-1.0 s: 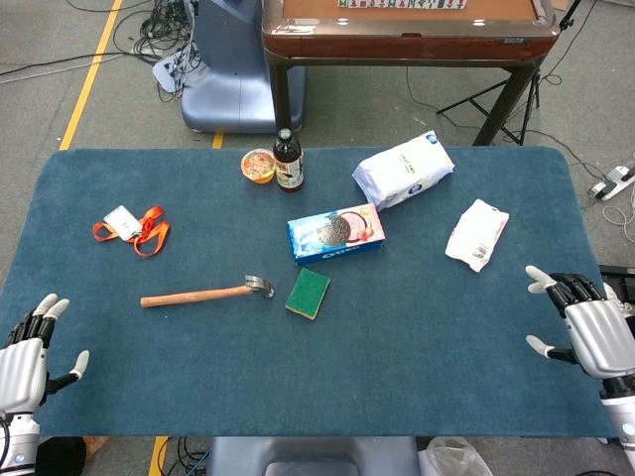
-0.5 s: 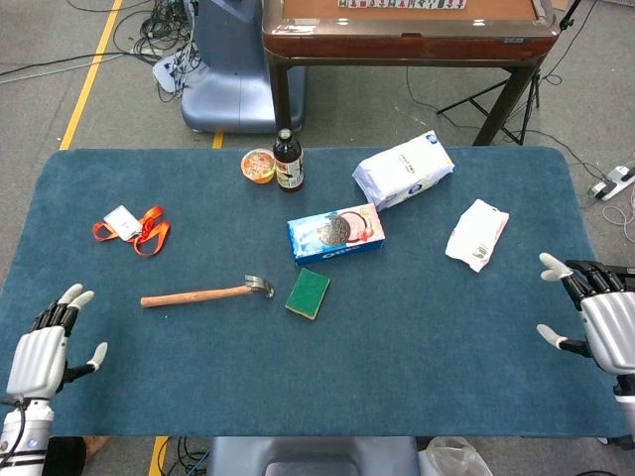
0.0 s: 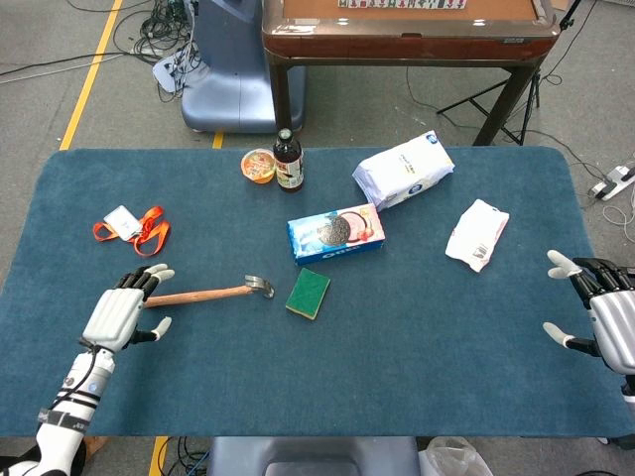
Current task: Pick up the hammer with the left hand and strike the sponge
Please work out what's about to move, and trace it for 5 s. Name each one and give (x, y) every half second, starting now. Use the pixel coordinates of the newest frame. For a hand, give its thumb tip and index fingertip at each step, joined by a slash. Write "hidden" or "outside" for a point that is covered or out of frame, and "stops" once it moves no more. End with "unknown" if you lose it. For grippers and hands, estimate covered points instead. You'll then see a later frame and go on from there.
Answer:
wooden-handled claw hammer: (208, 294) (208, 294) (208, 294) (208, 294) (208, 294) (208, 293) (208, 288) (205, 284) (201, 279) (207, 273) (224, 276)
left robot hand: (169, 318)/(174, 273) (202, 310)/(209, 272) (217, 308)/(224, 276) (224, 307)/(231, 283) (227, 302)/(233, 285) (227, 298)/(232, 286) (226, 295)/(231, 283) (225, 291)/(230, 279) (227, 286)/(231, 274) (234, 280)/(239, 269) (247, 284)/(254, 275)
right robot hand: (545, 324)/(549, 252) (552, 328)/(558, 256) (557, 331)/(563, 259) (561, 333)/(569, 260) stops

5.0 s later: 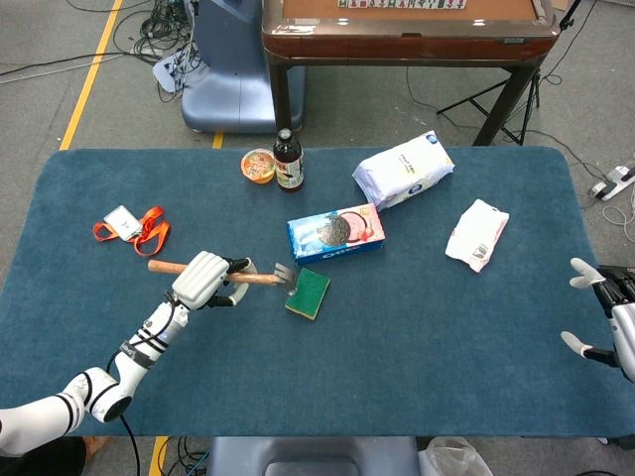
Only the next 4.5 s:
wooden-handled claw hammer: (224, 276) (237, 280) (238, 274) (243, 280) (244, 278) (233, 274) (201, 268) (196, 284) (199, 303) (199, 303)
left robot hand: (247, 284)/(254, 275) (260, 290)/(269, 282) (262, 285)/(271, 277) (267, 291)/(275, 283) (268, 288)/(276, 280) (257, 284)/(264, 275) (224, 276)/(229, 267) (209, 281)/(215, 256) (169, 295)/(172, 248) (98, 324)/(88, 276)
right robot hand: (563, 333)/(573, 260) (564, 334)/(573, 261) (566, 335)/(574, 262) (568, 335)/(578, 262) (568, 335)/(579, 262) (568, 335)/(580, 261) (562, 333)/(573, 260) (562, 333)/(572, 260) (555, 334)/(563, 262) (532, 334)/(534, 264)

